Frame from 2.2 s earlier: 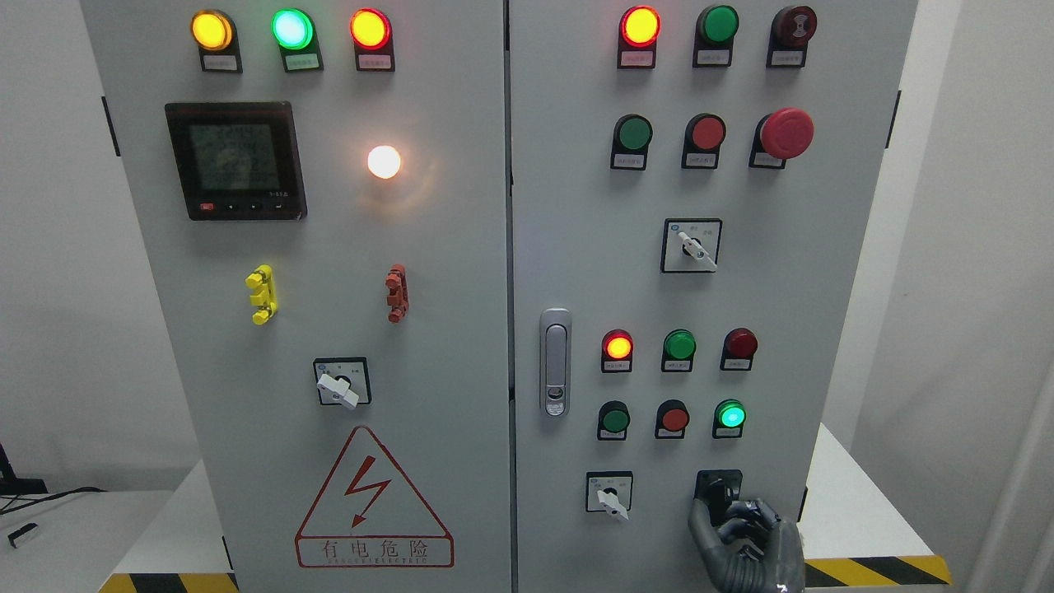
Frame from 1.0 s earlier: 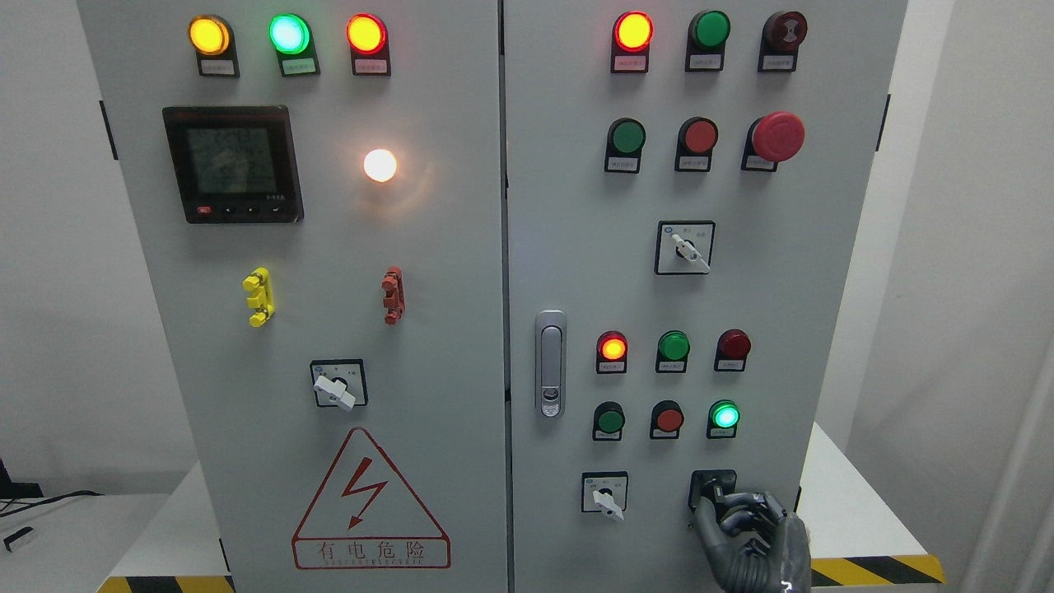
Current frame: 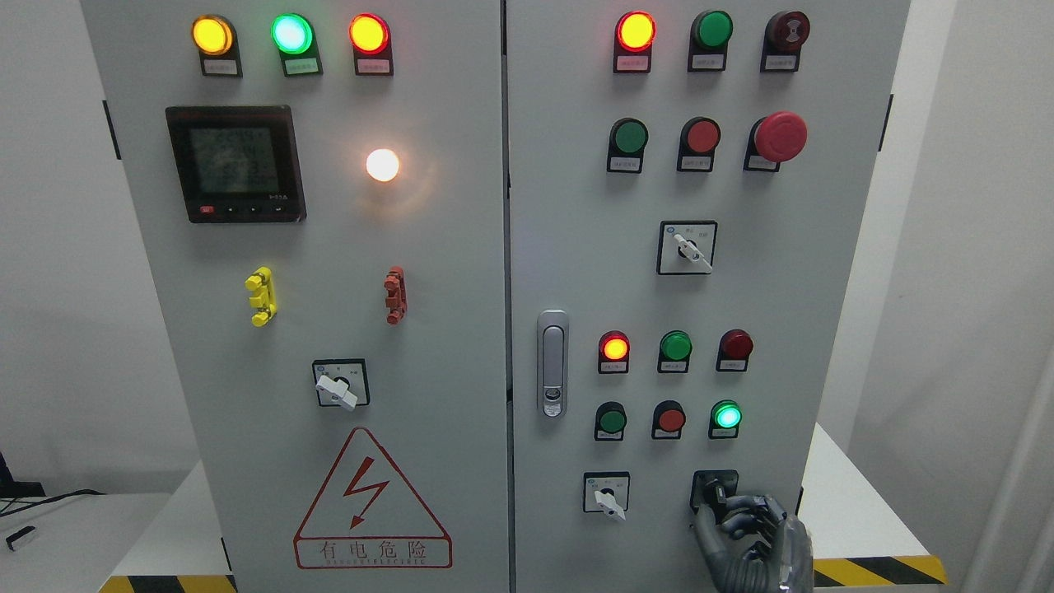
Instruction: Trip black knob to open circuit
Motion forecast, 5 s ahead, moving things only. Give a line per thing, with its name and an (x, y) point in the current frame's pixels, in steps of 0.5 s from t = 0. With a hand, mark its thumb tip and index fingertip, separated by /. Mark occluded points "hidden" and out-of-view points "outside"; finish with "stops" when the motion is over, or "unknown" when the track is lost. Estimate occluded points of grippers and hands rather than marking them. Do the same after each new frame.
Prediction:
grey five-fingered robot hand: (705, 506)/(725, 501) (710, 510)/(731, 502) (714, 515)/(738, 503) (720, 520)/(747, 503) (730, 528)/(764, 505) (736, 543)/(771, 516) (729, 569)/(764, 540) (727, 589)/(759, 572) (738, 591)/(776, 585) outside outside

